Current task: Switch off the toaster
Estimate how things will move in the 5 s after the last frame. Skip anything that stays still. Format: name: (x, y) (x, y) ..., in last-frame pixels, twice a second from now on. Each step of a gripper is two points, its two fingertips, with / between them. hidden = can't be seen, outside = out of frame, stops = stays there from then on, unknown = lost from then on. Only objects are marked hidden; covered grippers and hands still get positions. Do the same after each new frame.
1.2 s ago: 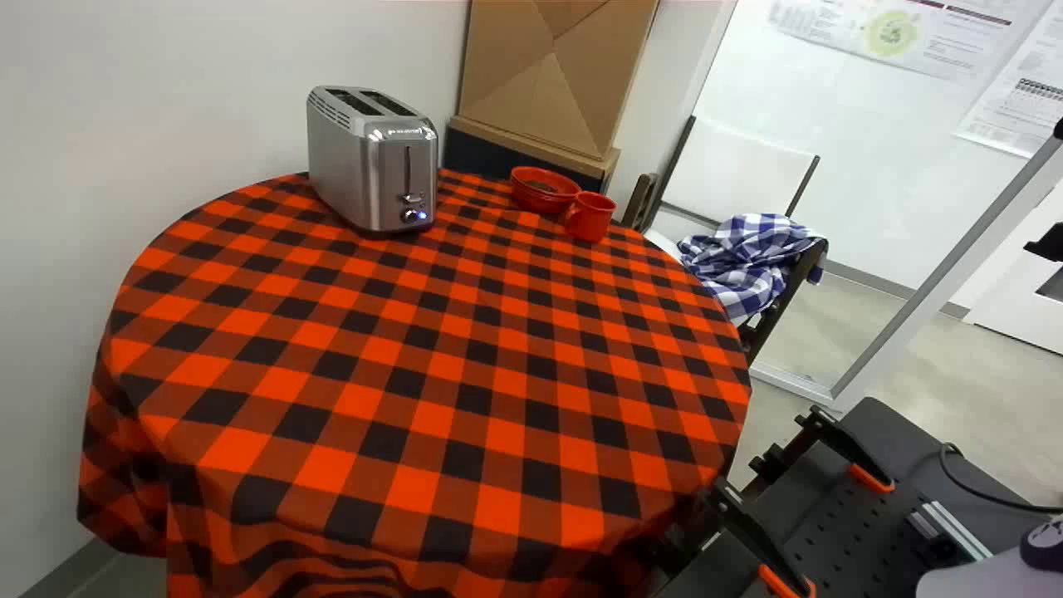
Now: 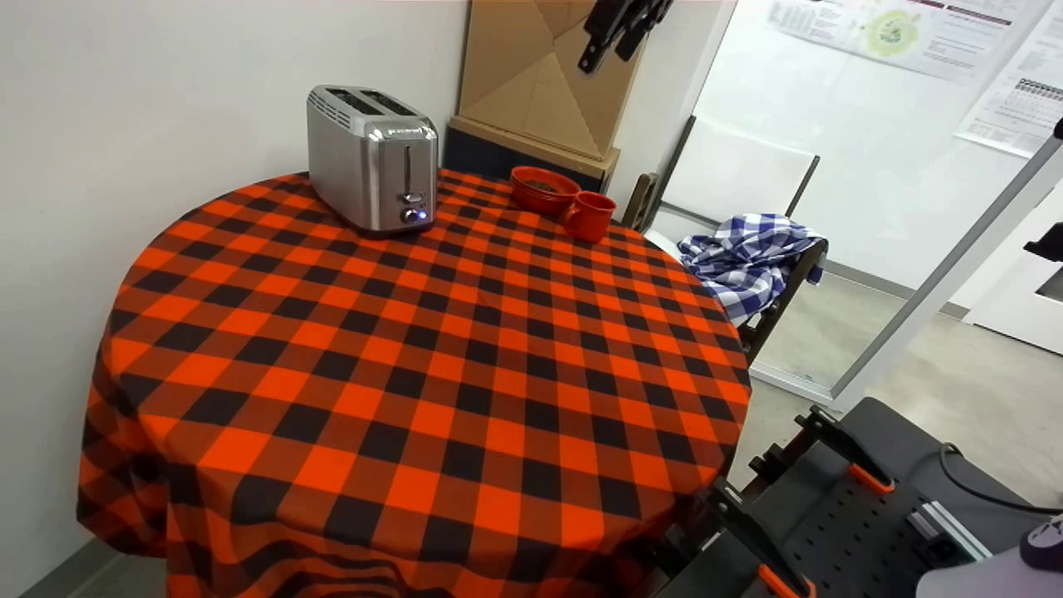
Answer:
gripper: (619, 56)/(584, 72) (541, 127)/(511, 152) (485, 160)/(455, 184) (461, 163)/(430, 186) (456, 181)/(426, 204) (457, 199)/(429, 223) (460, 194)/(432, 217) (452, 195)/(423, 219) (459, 197)/(429, 220) (456, 195)/(423, 216) (430, 203)/(397, 214)

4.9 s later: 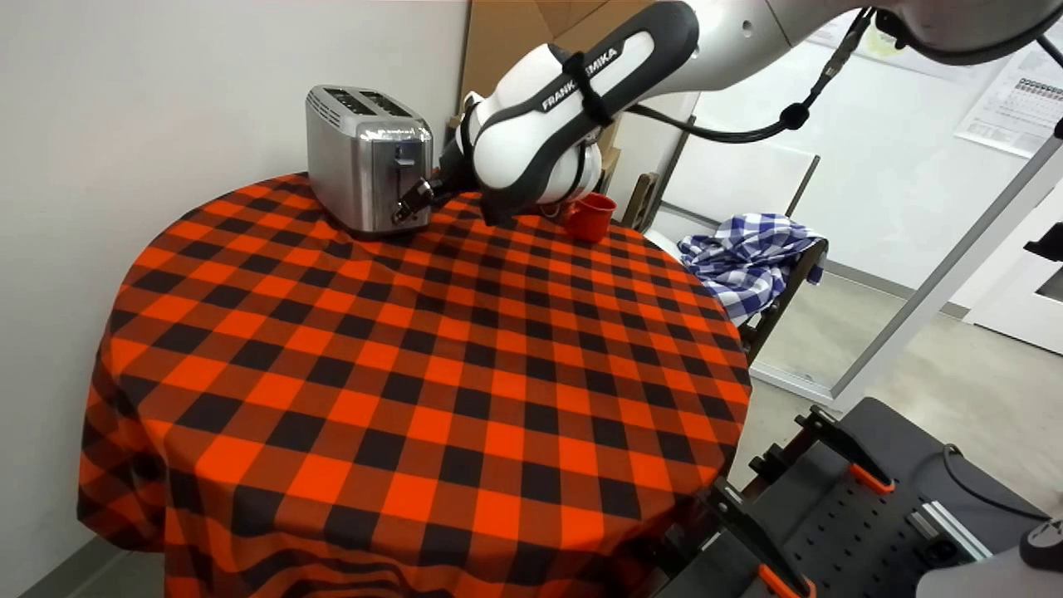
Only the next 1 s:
gripper: (436, 206)/(402, 220) (450, 211)/(420, 210) (509, 214)/(473, 211)

